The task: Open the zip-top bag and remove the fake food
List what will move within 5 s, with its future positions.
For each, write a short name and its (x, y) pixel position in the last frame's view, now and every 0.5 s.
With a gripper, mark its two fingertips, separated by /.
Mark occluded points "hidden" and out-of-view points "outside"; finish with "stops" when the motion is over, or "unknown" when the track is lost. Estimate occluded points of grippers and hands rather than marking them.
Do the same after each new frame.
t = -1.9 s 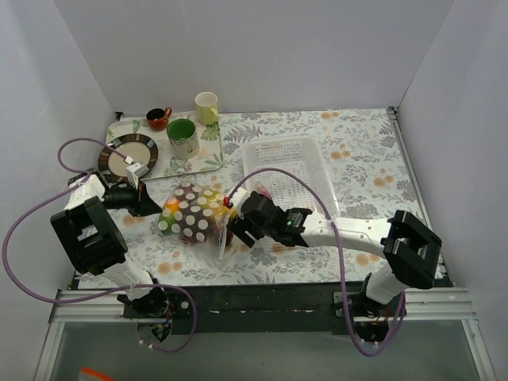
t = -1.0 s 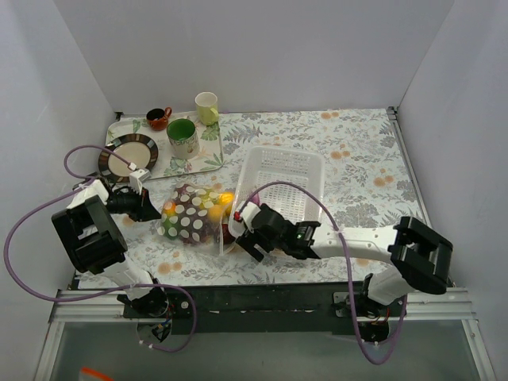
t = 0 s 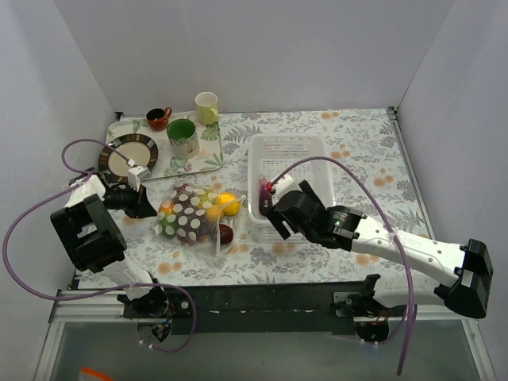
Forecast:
white plastic basket: (290, 179) (291, 179) (292, 179) (293, 179) (294, 179) (294, 179) (294, 179) (294, 179) (293, 179) (282, 181) (279, 186)
purple eggplant: (265, 197) (266, 196) (267, 196) (268, 196) (268, 196) (268, 196) (268, 196) (268, 196) hidden (255, 195) (255, 200)
dark red apple: (224, 234) (223, 234) hidden hidden hidden hidden hidden (296, 201) (297, 199) (281, 203) hidden
green and orange mango: (166, 219) (165, 219) (168, 219) (172, 218) (172, 217) (167, 215) (167, 215) (168, 215) (168, 215) (171, 208) (171, 205)
dark purple food piece: (183, 194) (182, 194) (185, 194) (190, 193) (191, 192) (189, 191) (189, 191) (189, 191) (189, 191) (188, 186) (186, 184)
robot's left gripper: (156, 213)/(157, 213) (155, 213)/(156, 214) (155, 212)/(156, 213) (167, 209)/(168, 210) (163, 205)/(164, 205) (160, 206)/(161, 206) (175, 184)/(175, 185) (137, 206)/(149, 209) (152, 215)/(162, 220) (163, 212)/(164, 213) (159, 203)/(160, 204)
robot's right gripper: (281, 222)/(303, 204) (227, 228)/(241, 210) (218, 248)/(230, 228) (213, 245)/(224, 228) (223, 247)/(232, 232) (239, 213)/(253, 198) (283, 184)/(300, 177) (271, 186)/(296, 174) (242, 225)/(258, 203) (224, 232)/(238, 210) (254, 241)/(269, 220)

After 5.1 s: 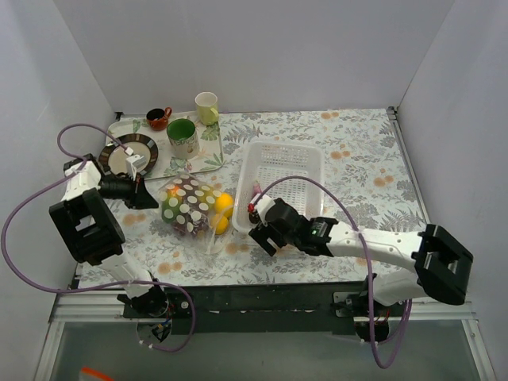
white plastic basket: (279, 188) (283, 185) (290, 183) (297, 181) stops
purple eggplant: (256, 202) hidden (267, 201) (273, 203) stops
dark red apple: hidden hidden (288, 205) (297, 203) (299, 202) (299, 202) (300, 202) hidden hidden hidden (300, 201)
small orange-yellow fruit: (219, 224) (215, 224) (211, 224) (213, 224) (214, 224) (215, 225) hidden hidden hidden (307, 160) (308, 163)
green and orange mango: (171, 204) (169, 204) (165, 208) (165, 210) (168, 210) (170, 208) (172, 204) (175, 205) (175, 210) (174, 215) (173, 218)
yellow starfruit: (209, 194) (205, 194) (202, 195) (203, 195) (202, 194) (200, 191) (203, 191) (205, 193) (204, 193) (201, 193) (198, 192)
dark purple food piece: (186, 184) (183, 184) (181, 187) (181, 189) (182, 188) (183, 187) (184, 185) (183, 187) (181, 189) (181, 193) (179, 195)
robot's left gripper: (159, 205)/(159, 205) (157, 202)/(157, 203) (154, 214)/(154, 214) (156, 214)/(156, 214) (159, 214)/(160, 214) (163, 216)/(164, 217) (159, 195)/(160, 195) (164, 205)/(164, 205) (167, 217)/(168, 217) (164, 231)/(164, 231) (164, 230)/(164, 231)
robot's right gripper: (263, 241)/(280, 221) (225, 218)/(242, 198) (212, 233)/(224, 216) (224, 233)/(236, 218) (215, 241)/(229, 223) (207, 230)/(220, 214) (224, 233)/(235, 220) (259, 187)/(276, 179) (271, 185)/(295, 174) (236, 205)/(247, 194) (219, 229)/(236, 210)

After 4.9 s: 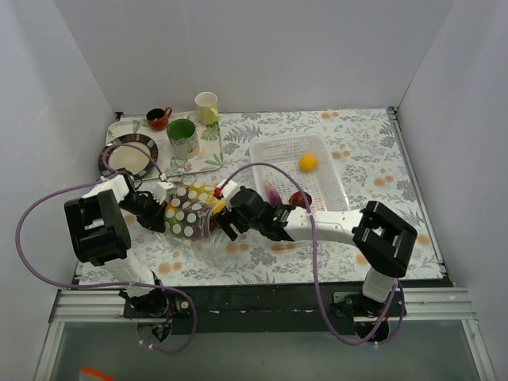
dark red apple: (300, 201) (300, 201) (300, 201) (300, 201) (300, 201) (301, 201) (302, 201) hidden (316, 208) (319, 208) hidden
yellow lemon: (220, 204) (218, 201) (217, 199) (218, 200) hidden (224, 210) (245, 209) (280, 199) hidden (311, 181) (312, 182)
robot's right gripper: (223, 227)/(239, 210) (210, 217)/(229, 202) (222, 215)/(229, 210) (221, 209)/(231, 202) (206, 199)/(223, 189) (211, 199)/(226, 192) (225, 196)/(241, 187) (277, 184)/(298, 179) (249, 192)/(270, 181) (220, 223)/(233, 209) (197, 231)/(210, 212)

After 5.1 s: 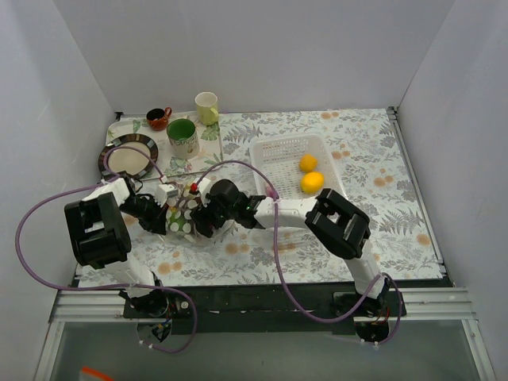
clear polka-dot zip-top bag: (194, 212) (194, 212) (197, 214) (201, 206) (204, 203) (206, 215) (198, 215) (197, 214) (197, 214) (201, 214) (203, 214)
bunch of red grapes: (198, 217) (210, 213) (235, 200) (286, 185) (301, 187) hidden (286, 190) (286, 190) (286, 190) (289, 194) (292, 197)
green and orange mango: (175, 218) (175, 219) (177, 220) (183, 211) (208, 207) (226, 213) (220, 214) (219, 215) (218, 215) (237, 193) hidden
yellow starfruit: (192, 190) (195, 192) (199, 197) (206, 193) (219, 191) (222, 195) (215, 198) stops
dark purple food piece: (176, 195) (177, 194) (178, 192) (185, 183) (191, 182) (193, 194) stops
robot's left gripper: (166, 232)/(167, 233) (166, 232)/(167, 233) (166, 233)/(166, 233) (166, 223)/(166, 223) (174, 203)/(175, 204) (169, 229)/(170, 229) (166, 228)/(166, 229) (166, 228)/(167, 229) (166, 225)/(167, 226) stops
robot's right gripper: (197, 229)/(209, 212) (215, 222)/(215, 222) (238, 208)/(238, 208) (297, 162)/(297, 162) (292, 177)/(315, 172) (247, 186)/(265, 172) (227, 230)/(234, 210) (220, 225)/(228, 203) (221, 228)/(227, 212) (236, 215)/(243, 203) (298, 180)/(318, 174)

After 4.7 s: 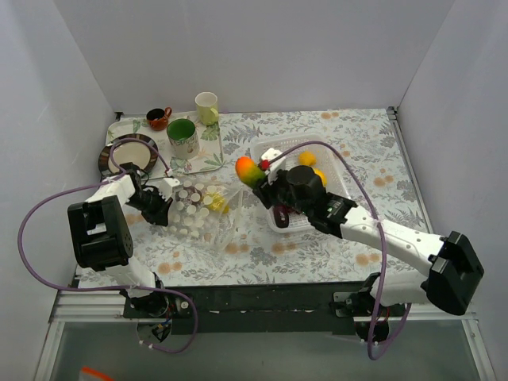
clear polka-dot zip-top bag: (203, 214) (203, 214) (201, 213) (199, 211) (198, 209) (197, 208) (196, 205) (196, 195) (196, 193) (195, 201) (194, 208)
green and orange mango: (250, 172) hidden (318, 184) stops
yellow starfruit: (216, 202) (216, 202) (214, 200) (209, 196) (206, 193) (199, 197) (198, 199) (204, 197) (213, 197) (214, 200) (209, 203)
dark purple food piece: (190, 194) (190, 194) (190, 194) (187, 193) (185, 193) (181, 193) (180, 188) (185, 177) (195, 183) (198, 189) (197, 189)
robot's left gripper: (167, 224)/(168, 225) (167, 224)/(168, 225) (167, 224)/(168, 225) (167, 224)/(167, 225) (166, 225)/(166, 225) (165, 226)/(166, 227) (165, 224)/(166, 225) (165, 201)/(165, 202) (167, 198)/(167, 199) (169, 187)/(169, 188) (168, 217)/(169, 218)
robot's right gripper: (254, 189)/(265, 179) (296, 177)/(322, 170) (236, 211)/(249, 196) (214, 219)/(227, 199) (208, 215)/(220, 198) (200, 213)/(214, 195) (210, 215)/(213, 210) (229, 214)/(229, 214) (227, 216)/(229, 215) (220, 219)/(230, 208) (212, 209)/(225, 194)

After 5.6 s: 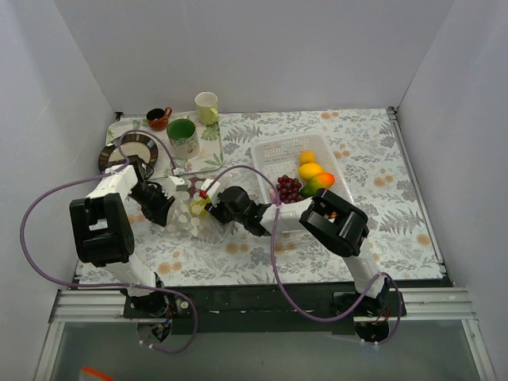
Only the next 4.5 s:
clear polka-dot zip-top bag: (194, 210) (193, 207) (190, 207) (188, 208) (189, 208) (189, 208) (184, 203) stops
yellow starfruit: (200, 206) (200, 205) (201, 204) (202, 204) hidden (204, 202) (216, 211) (254, 169) hidden hidden
robot's left gripper: (165, 225)/(166, 225) (161, 204)/(174, 220) (170, 167)/(184, 183) (183, 189)/(196, 203) (190, 194)/(201, 210) (188, 198)/(200, 213) (174, 187)/(188, 200) (175, 194)/(189, 207) (172, 165)/(188, 180) (165, 165)/(186, 176)
robot's right gripper: (213, 211)/(220, 202) (216, 223)/(224, 210) (210, 218)/(220, 203) (211, 215)/(221, 199) (201, 212)/(210, 197) (204, 209)/(206, 205) (224, 219)/(228, 212) (260, 180)/(268, 175) (287, 184)/(312, 178) (266, 183)/(290, 174)

